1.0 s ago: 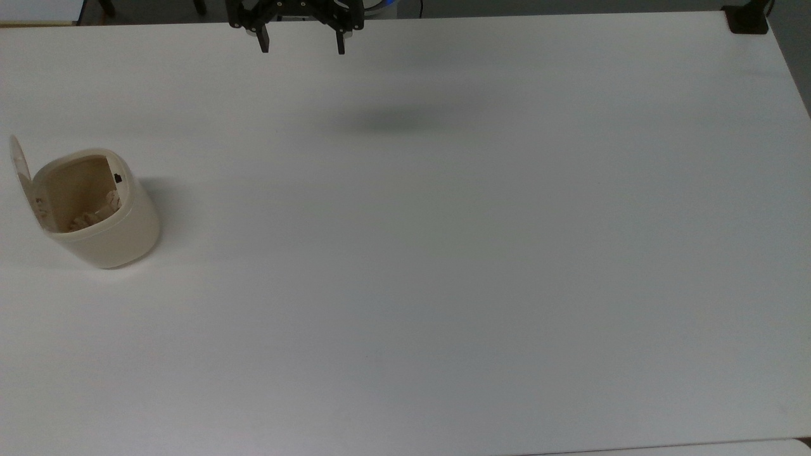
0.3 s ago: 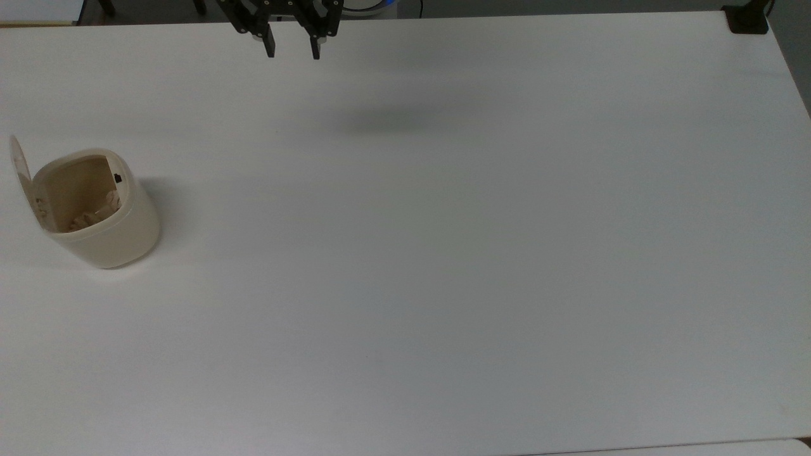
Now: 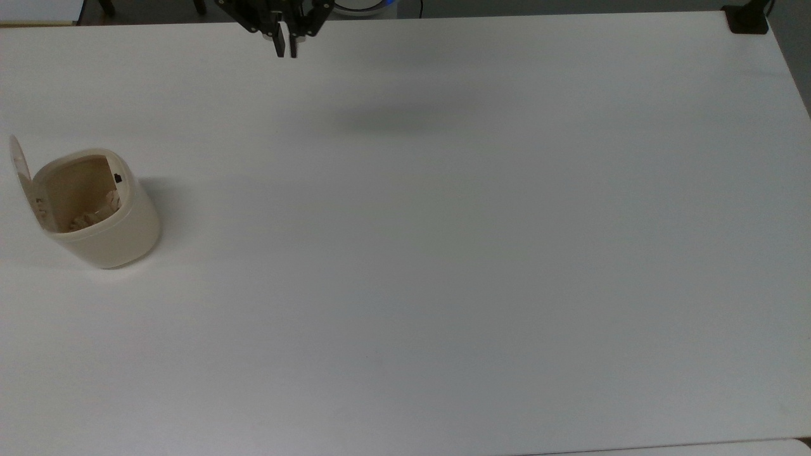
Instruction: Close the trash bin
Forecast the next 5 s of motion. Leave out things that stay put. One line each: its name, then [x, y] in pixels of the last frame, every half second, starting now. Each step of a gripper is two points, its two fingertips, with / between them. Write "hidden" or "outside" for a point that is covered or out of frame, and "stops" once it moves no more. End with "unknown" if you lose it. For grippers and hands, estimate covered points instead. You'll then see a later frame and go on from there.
beige trash bin lid: [28, 181] [28, 181] [28, 181] [28, 181] [49, 189] [78, 194] stops
gripper: [280, 51]/[293, 51] [163, 63]/[164, 63] [12, 100]/[12, 101] outside [12, 164]/[12, 165] [83, 183]/[83, 183] [83, 182]/[84, 182] [81, 179]/[81, 179] [85, 180]/[86, 181] [91, 183]/[92, 183] [96, 159]/[100, 163]

